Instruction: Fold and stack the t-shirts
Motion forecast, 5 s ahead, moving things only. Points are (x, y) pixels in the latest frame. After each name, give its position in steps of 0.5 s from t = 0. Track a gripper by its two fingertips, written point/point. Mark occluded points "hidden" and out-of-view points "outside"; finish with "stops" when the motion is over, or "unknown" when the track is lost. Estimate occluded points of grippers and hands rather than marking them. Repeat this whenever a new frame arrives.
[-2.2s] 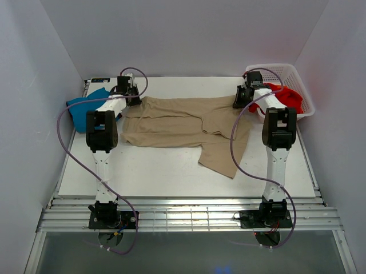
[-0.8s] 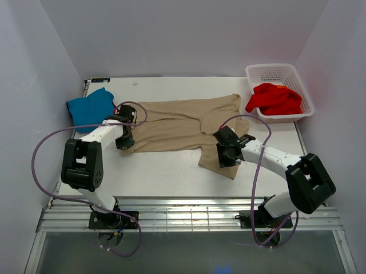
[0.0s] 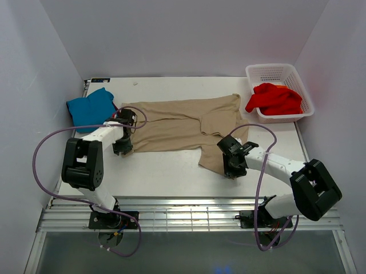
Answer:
tan t-shirt: (191, 130) (191, 130) (191, 130) (191, 130) (191, 130) (190, 127) (189, 122) (188, 118) (187, 116) (186, 115) (185, 114)
robot's left gripper: (118, 154)/(125, 153) (118, 157)/(125, 156) (123, 157)/(130, 155) (123, 156)/(130, 155) (126, 154)/(126, 154) (124, 140)/(124, 140) (123, 135)/(123, 135) (125, 121)/(125, 121) (126, 123)/(126, 123) (121, 117)/(121, 117) (125, 112)/(125, 112)
robot's right gripper: (228, 176)/(237, 175) (229, 178)/(237, 178) (229, 178)/(237, 178) (228, 178)/(235, 178) (234, 177)/(234, 177) (242, 155)/(242, 155) (243, 126)/(243, 126) (246, 112)/(246, 112) (242, 106)/(243, 106) (242, 105)/(242, 105) (240, 110)/(240, 109)

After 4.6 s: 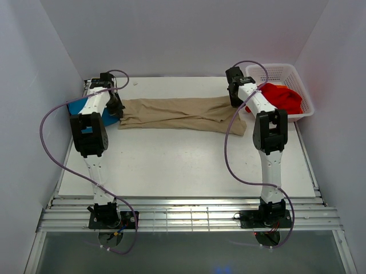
tan t-shirt: (186, 115) (185, 114) (184, 113) (184, 113) (185, 113) (185, 114) (187, 116) (191, 127) (192, 133) stops
robot's left gripper: (122, 117)/(122, 117) (125, 110)/(125, 110) (115, 104)/(122, 101) (133, 113)/(133, 113) (129, 120)/(129, 120) (127, 121)/(127, 121) (123, 126)/(123, 126) (125, 139)/(125, 139) (124, 137)/(124, 137) (129, 137)/(129, 137) (130, 138)/(130, 138)
robot's right gripper: (241, 106)/(242, 106) (239, 110)/(240, 109) (240, 102)/(247, 102) (232, 116)/(232, 116) (227, 126)/(227, 126) (227, 128)/(228, 128) (232, 128)/(233, 128) (239, 136)/(239, 136) (244, 141)/(246, 141) (237, 132)/(242, 132) (231, 139)/(237, 139)

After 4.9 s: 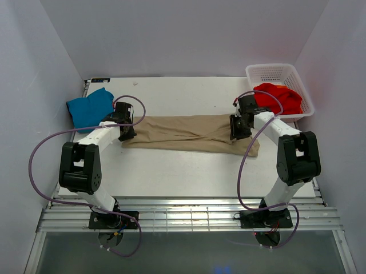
robot's left gripper: (130, 138)/(130, 138) (142, 135)/(142, 135) (173, 136)/(173, 136) (178, 144)/(178, 144) (178, 146)/(178, 146) (178, 147)/(178, 147) (178, 147)/(178, 147) (176, 147)/(176, 147) (168, 148)/(168, 148) (151, 141)/(151, 141) (132, 134)/(138, 133)
robot's right gripper: (231, 138)/(237, 138) (228, 142)/(233, 142) (228, 142)/(229, 142) (225, 128)/(226, 128) (223, 121)/(224, 121) (220, 115)/(224, 115) (227, 106)/(233, 105) (226, 138)/(226, 138) (227, 140)/(228, 140) (230, 142)/(230, 142) (231, 144)/(232, 144)

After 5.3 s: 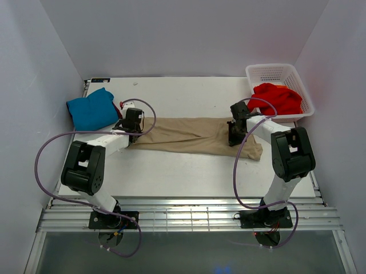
tan t-shirt: (194, 136) (194, 136) (194, 136) (194, 135) (194, 135) (194, 135) (194, 136) (194, 137) (189, 139) (182, 133) (178, 137)
robot's left gripper: (130, 132)/(136, 131) (131, 135)/(137, 133) (130, 134)/(130, 134) (126, 122)/(126, 122) (125, 125)/(127, 124) (119, 114)/(122, 113) (139, 116)/(140, 115) (138, 126)/(139, 126) (131, 142)/(131, 142) (141, 160)/(142, 160) (153, 176)/(153, 176)
robot's right gripper: (231, 144)/(232, 144) (231, 145)/(232, 145) (231, 145)/(232, 145) (232, 145)/(232, 145) (232, 145)/(232, 145) (232, 145)/(232, 145) (238, 140)/(241, 140) (243, 157)/(244, 157) (240, 149)/(240, 149) (229, 117)/(230, 117) (215, 107)/(215, 107)

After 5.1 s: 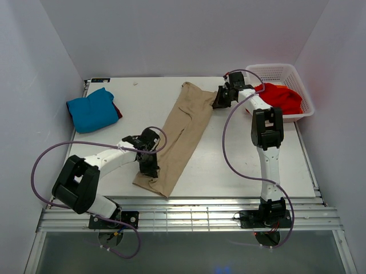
robot's left gripper: (156, 177)/(157, 177) (169, 162)/(169, 161) (165, 173)/(166, 173) (161, 179)/(162, 179) (164, 183)/(165, 183) (183, 181)/(184, 181) (201, 148)/(202, 148) (172, 168)/(177, 168) (169, 173)/(174, 174) (159, 178)/(173, 178) (154, 186)/(172, 185)
robot's right gripper: (212, 106)/(213, 106) (219, 98)/(221, 99) (214, 100)/(214, 100) (205, 119)/(205, 119) (204, 117)/(204, 117) (202, 112)/(202, 112) (204, 110)/(207, 109) (202, 132)/(210, 129) (200, 167)/(208, 164) (195, 184)/(205, 181) (191, 185)/(200, 182)

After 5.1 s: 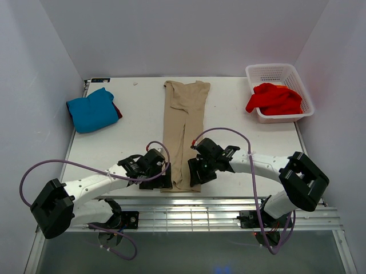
tan t-shirt: (184, 136) (184, 136) (184, 136) (184, 136) (184, 136) (184, 132) (184, 126) (184, 120) (185, 115) (187, 110) (187, 108)
robot's left gripper: (153, 188)/(172, 187) (156, 186)/(173, 185) (160, 185)/(176, 184) (160, 187)/(176, 185) (162, 190)/(171, 189) (165, 185)/(165, 185) (167, 163)/(167, 163) (170, 141)/(170, 141) (171, 118)/(171, 118) (174, 115)/(174, 115) (163, 103)/(173, 100)
robot's right gripper: (191, 185)/(200, 182) (189, 185)/(198, 183) (192, 186)/(201, 184) (195, 189)/(204, 186) (194, 188)/(197, 187) (194, 179)/(195, 179) (191, 163)/(191, 163) (193, 140)/(193, 140) (197, 122)/(197, 122) (199, 114)/(199, 114) (199, 106)/(207, 104)

